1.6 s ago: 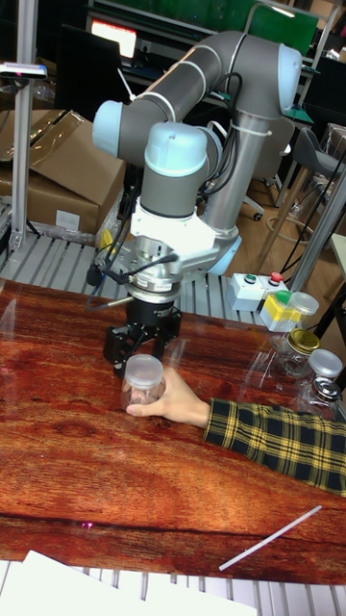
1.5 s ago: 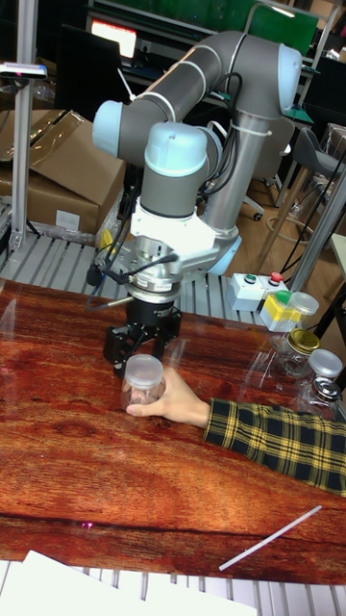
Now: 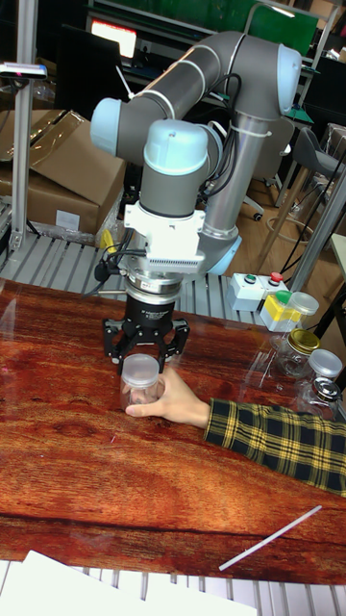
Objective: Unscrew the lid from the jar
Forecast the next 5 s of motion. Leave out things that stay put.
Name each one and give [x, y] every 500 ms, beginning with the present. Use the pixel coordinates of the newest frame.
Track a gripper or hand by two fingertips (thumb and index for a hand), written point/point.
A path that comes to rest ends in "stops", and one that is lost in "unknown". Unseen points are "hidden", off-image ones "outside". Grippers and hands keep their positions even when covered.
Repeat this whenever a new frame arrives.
translucent plastic lid: [141, 370] [143, 373] [144, 375] [143, 377] [143, 378] [144, 375] [146, 370] [148, 364] [151, 362] [154, 358] [156, 358]
clear plastic jar: [139, 387] [140, 390] [141, 392] [140, 394] [140, 394] [141, 391] [143, 386] [145, 381] [148, 378] [152, 374] [153, 374]
black two-finger gripper: [120, 374]/[161, 373] [122, 379]/[161, 372] [125, 384]/[158, 369] [129, 388]/[151, 365] [134, 390]/[148, 365] [134, 387]/[150, 363] [130, 379]/[155, 360] [126, 372]/[161, 357] [129, 368]/[167, 358] [132, 364]/[174, 361] [134, 361]/[177, 362]
human hand: [126, 410]/[123, 388] [127, 413]/[123, 390] [127, 415]/[123, 392] [126, 416]/[122, 394] [125, 417]/[122, 395] [126, 414]/[123, 392] [128, 409]/[125, 388] [130, 403]/[128, 383] [133, 400]/[130, 381] [137, 396]/[132, 379] [138, 395]/[133, 378]

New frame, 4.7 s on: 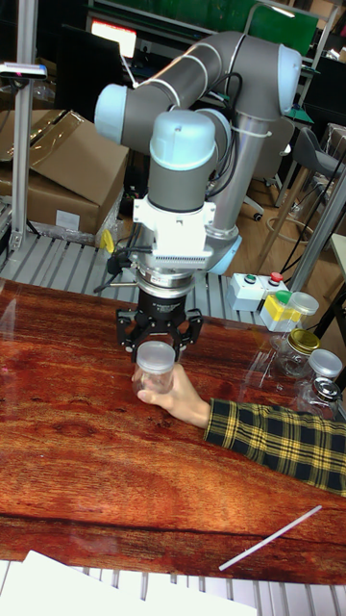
translucent plastic lid: [156, 357] [156, 358] [155, 360] [155, 361] [158, 366] [161, 370] [161, 370] [161, 370] [159, 370] [155, 369] [152, 368]
clear plastic jar: [154, 373] [153, 374] [153, 375] [152, 377] [154, 382] [156, 387] [155, 387] [155, 387] [154, 386] [152, 386] [151, 385]
black two-finger gripper: [134, 362]/[177, 362] [134, 361]/[177, 362] [134, 359]/[177, 362] [134, 358]/[177, 363] [137, 367]/[176, 363] [140, 375]/[174, 362] [145, 377]/[169, 360] [149, 380]/[165, 357] [151, 380]/[159, 356] [150, 379]/[152, 355] [149, 378]/[146, 354]
human hand: [138, 394]/[133, 378] [138, 396]/[132, 379] [137, 397]/[132, 380] [137, 399]/[131, 381] [138, 405]/[132, 388] [139, 410]/[132, 393] [139, 410]/[132, 394] [138, 410]/[132, 395] stops

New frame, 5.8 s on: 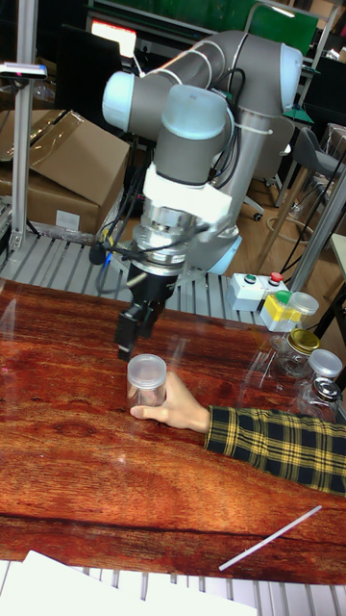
translucent plastic lid: [147, 371] [149, 370] [151, 368] [154, 364] [155, 363] [156, 362] [155, 364] [154, 368] [154, 371] [148, 362] [140, 350]
clear plastic jar: [146, 386] [148, 386] [149, 383] [151, 380] [152, 379] [153, 377] [152, 381] [151, 386] [150, 390] [150, 389] [151, 386]
black two-finger gripper: [124, 360]/[145, 337] [128, 355]/[169, 342] [130, 357]/[172, 348] [132, 359]/[176, 357] [134, 361]/[178, 362] [135, 364]/[178, 366] [135, 370]/[175, 366] [136, 376]/[172, 366] [136, 381]/[170, 366] [137, 373]/[160, 354] [131, 362]/[150, 341]
human hand: [131, 411]/[130, 391] [132, 410]/[129, 392] [133, 407]/[130, 389] [135, 403]/[131, 386] [135, 401]/[132, 385] [136, 400]/[132, 384] [135, 404]/[132, 387] [134, 409]/[131, 391] [133, 413]/[130, 394] [134, 412]/[130, 395] [135, 411]/[129, 394]

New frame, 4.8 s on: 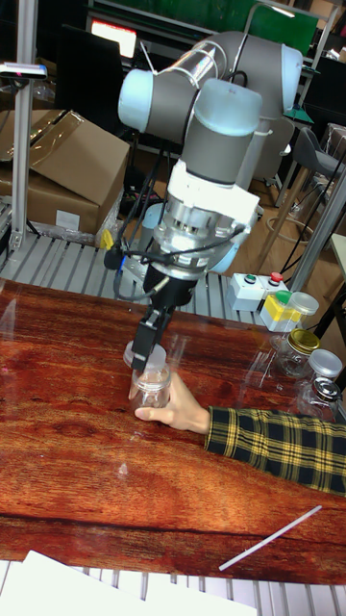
translucent plastic lid: [144, 357] [134, 340] [124, 330] [126, 336] [126, 347] [125, 368] [123, 372] [121, 378] [120, 381] stops
clear plastic jar: [150, 389] [151, 383] [149, 384] [171, 397] [183, 417] [190, 453] [192, 455] [193, 457] stops
black two-finger gripper: [137, 369]/[154, 346] [122, 350]/[145, 332] [106, 335]/[141, 327] [108, 340]/[144, 335] [108, 350]/[145, 347] [106, 372]/[144, 369] [102, 372]/[141, 368] [96, 372]/[137, 368] [92, 372]/[134, 367] [90, 370]/[129, 365] [88, 368]/[126, 363]
human hand: [135, 412]/[130, 396] [134, 409]/[128, 392] [133, 410]/[126, 397] [166, 420]/[139, 407] [185, 441]/[150, 420] [198, 486]/[164, 444] [206, 489]/[168, 444] [215, 492]/[173, 445] [222, 491]/[178, 443] [226, 469]/[189, 433] [230, 453]/[197, 425]

